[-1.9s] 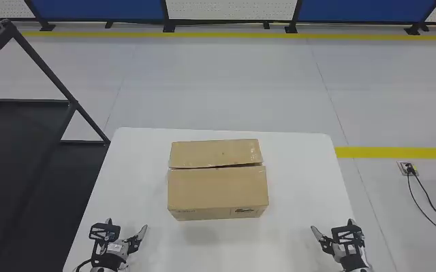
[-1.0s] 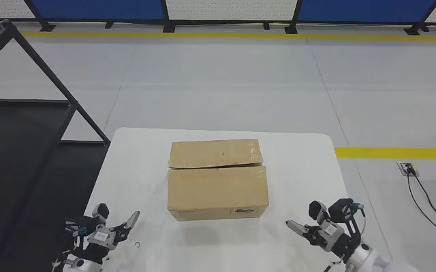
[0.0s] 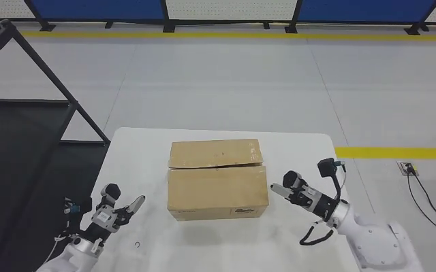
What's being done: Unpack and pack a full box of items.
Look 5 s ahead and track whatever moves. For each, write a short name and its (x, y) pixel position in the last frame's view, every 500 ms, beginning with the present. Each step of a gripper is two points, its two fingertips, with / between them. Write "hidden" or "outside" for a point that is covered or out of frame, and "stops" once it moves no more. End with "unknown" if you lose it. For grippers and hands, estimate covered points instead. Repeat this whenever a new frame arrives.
robot's left gripper: (112, 185)/(145, 198) (121, 178)/(151, 194) (118, 178)/(148, 192) (132, 180)/(161, 198) (147, 193)/(173, 220) stops
robot's right gripper: (271, 188)/(286, 176) (261, 183)/(268, 172) (271, 188)/(263, 173) (277, 222)/(266, 196) (270, 243)/(265, 214) (271, 240)/(266, 212) (255, 191)/(255, 191) (250, 176)/(249, 184) (242, 148)/(246, 167) (243, 109)/(238, 135) (242, 106)/(237, 133)

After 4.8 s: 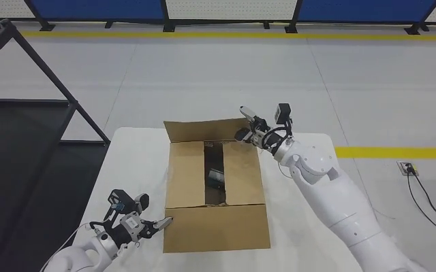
robot's left gripper: (145, 195)/(173, 220) (145, 195)/(173, 220) (145, 195)/(173, 220) (146, 196)/(174, 222) (143, 196)/(173, 220) (127, 189)/(156, 210) (108, 186)/(139, 199) (115, 187)/(146, 202) (95, 183)/(128, 190) (96, 181)/(127, 191) (100, 181)/(132, 191)
robot's right gripper: (243, 106)/(238, 133) (243, 95)/(241, 124) (243, 101)/(244, 131) (244, 104)/(245, 134) (245, 99)/(244, 129) (215, 119)/(217, 144) (196, 146)/(210, 166) (184, 136)/(192, 160) (152, 126)/(161, 157) (142, 128)/(152, 158) (139, 131)/(149, 161)

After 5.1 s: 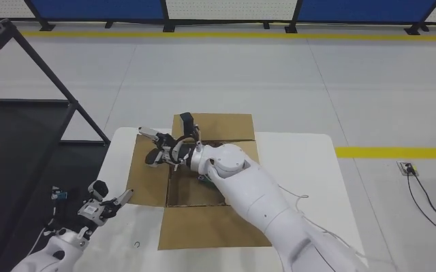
robot's left gripper: (100, 183)/(133, 191) (100, 184)/(133, 191) (101, 183)/(135, 189) (93, 180)/(130, 189) (97, 163)/(137, 181) (179, 153)/(213, 178) (187, 158)/(220, 180) (215, 176)/(241, 180) (228, 174)/(252, 175) (233, 162)/(259, 168) (265, 162)/(294, 172)
robot's right gripper: (142, 127)/(150, 157) (160, 114)/(162, 144) (167, 112)/(167, 142) (179, 110)/(178, 138) (219, 116)/(213, 137) (294, 137)/(274, 149) (303, 135)/(282, 148) (318, 156)/(294, 159) (322, 160)/(298, 162) (322, 164)/(295, 163) (355, 194)/(312, 182)

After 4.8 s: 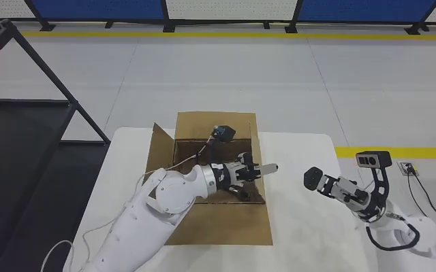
robot's left gripper: (250, 159)/(278, 167) (277, 168)/(309, 177) (277, 170)/(307, 177) (273, 169)/(301, 176) (268, 168)/(294, 175) (278, 175)/(304, 180) (278, 171)/(303, 175) (275, 163)/(298, 168) (221, 148)/(240, 162) (143, 149)/(147, 160) (131, 147)/(130, 154)
robot's right gripper: (342, 182)/(304, 174) (360, 201)/(316, 189) (337, 200)/(305, 194) (328, 198)/(301, 189) (328, 199)/(298, 187) (339, 214)/(305, 199) (321, 199)/(304, 191) (308, 187)/(299, 183) (288, 162)/(286, 164) (281, 163)/(287, 169) (275, 165)/(286, 170)

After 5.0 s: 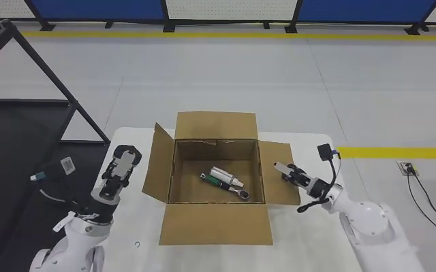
white bottle: (227, 177) (227, 177) (227, 177) (227, 177) (227, 177) (227, 177) (227, 177) (227, 177) (226, 177) (222, 173) (209, 159)
robot's left gripper: (131, 147)/(130, 154) (75, 147)/(49, 146) (50, 157)/(10, 159) (52, 160)/(12, 163) (54, 158)/(11, 161) (58, 162)/(13, 165) (54, 163)/(8, 167) (51, 165)/(4, 169) (50, 165)/(2, 169) (55, 162)/(10, 165) (68, 159)/(28, 160)
robot's right gripper: (275, 165)/(286, 170) (256, 175)/(275, 170) (202, 192)/(230, 162) (196, 185)/(225, 159) (205, 192)/(229, 163) (215, 185)/(235, 163) (219, 184)/(234, 168) (221, 184)/(232, 173) (223, 183)/(230, 176) (218, 176)/(224, 170) (206, 166)/(211, 158)

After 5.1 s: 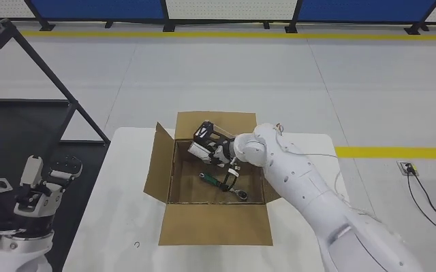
white bottle: (206, 156) (239, 153) (274, 159) (313, 179) (311, 197) (312, 199) (313, 200) (307, 201) (307, 201) (307, 201) hidden
robot's left gripper: (72, 158)/(32, 159) (79, 158)/(43, 158) (95, 158)/(64, 158) (103, 153)/(75, 152) (102, 152)/(75, 149) (102, 152)/(73, 150) (100, 152)/(70, 149) (98, 152)/(67, 150) (95, 151)/(64, 149) (83, 152)/(46, 150) (59, 162)/(11, 162)
robot's right gripper: (204, 161)/(209, 153) (225, 170)/(233, 161) (280, 155)/(293, 152) (306, 180)/(317, 181) (306, 197)/(315, 200) (308, 199)/(317, 202) (307, 197)/(321, 202) (306, 198)/(321, 202) (310, 188)/(327, 193) (300, 146)/(342, 142) (222, 160)/(255, 127)

